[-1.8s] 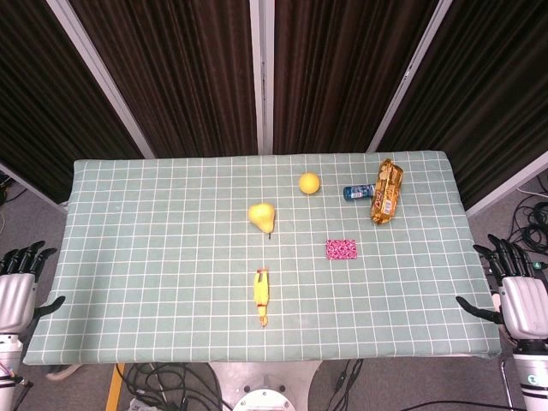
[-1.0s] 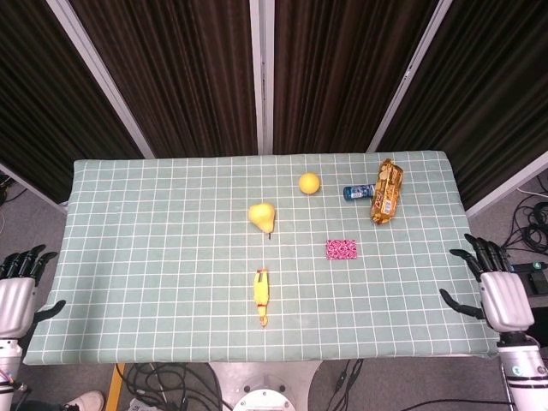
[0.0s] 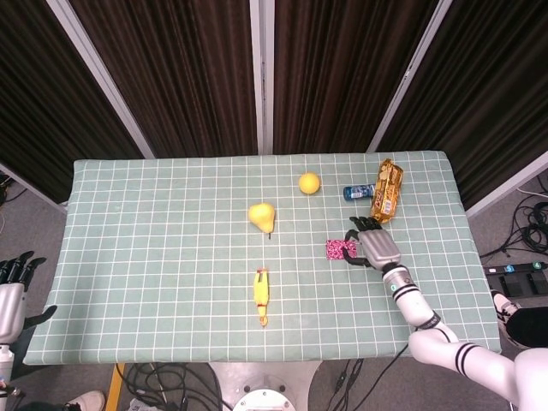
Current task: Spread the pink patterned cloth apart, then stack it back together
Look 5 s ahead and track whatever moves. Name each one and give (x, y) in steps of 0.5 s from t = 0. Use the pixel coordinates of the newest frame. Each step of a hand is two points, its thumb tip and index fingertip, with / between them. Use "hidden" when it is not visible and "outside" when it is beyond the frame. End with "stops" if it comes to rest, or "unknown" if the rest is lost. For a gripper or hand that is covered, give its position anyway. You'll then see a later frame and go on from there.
pink patterned cloth: (341, 249) (341, 251) (343, 269) (346, 277) stops
pink patterned cloth: (341, 249) (341, 250) (342, 259) (342, 261) (342, 261) (332, 259) (332, 259) (330, 260) (325, 261) (311, 262) (307, 262)
right robot hand: (343, 248)/(346, 240) (334, 253)/(337, 245) (337, 272)/(338, 261) (348, 273)/(351, 262) (358, 266)/(361, 259) (344, 268)/(348, 259) (342, 268)/(346, 259) (343, 270)/(347, 260) (338, 271)/(342, 262) (325, 272)/(327, 264) (338, 269)/(334, 251)

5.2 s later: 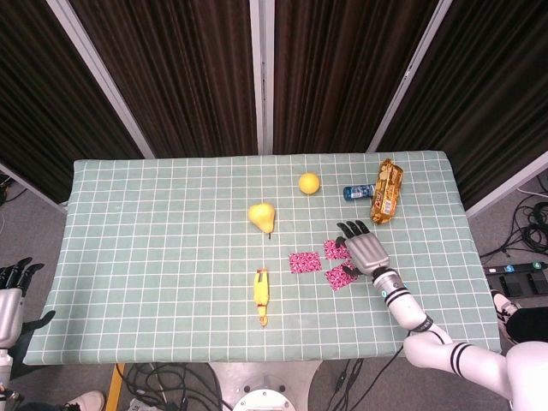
pink patterned cloth: (339, 249) (339, 249) (339, 249) (339, 249) (339, 249) (339, 250) (340, 273) stops
right robot hand: (343, 267)/(337, 247) (336, 259)/(330, 239) (335, 261)/(331, 239) (335, 259)/(332, 238) (335, 259)/(333, 239) (337, 260)/(332, 240) (339, 283)/(330, 265) (339, 286)/(331, 267) stops

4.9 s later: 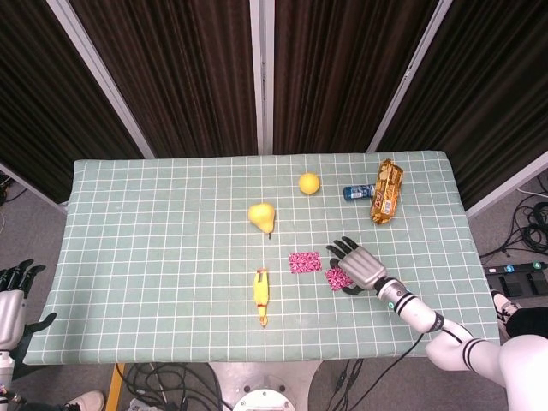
pink patterned cloth: (305, 262) (305, 262) (305, 262) (305, 262) (306, 261) (313, 261) (333, 267) (341, 273) stops
right robot hand: (342, 288)/(333, 268) (343, 286)/(333, 266) (325, 277)/(317, 253) (307, 275)/(300, 248) (310, 273)/(301, 250) (317, 270)/(308, 251) (337, 275)/(327, 256) (346, 283)/(336, 263) (352, 280)/(343, 258) (373, 266)/(367, 234) (386, 257)/(382, 219)

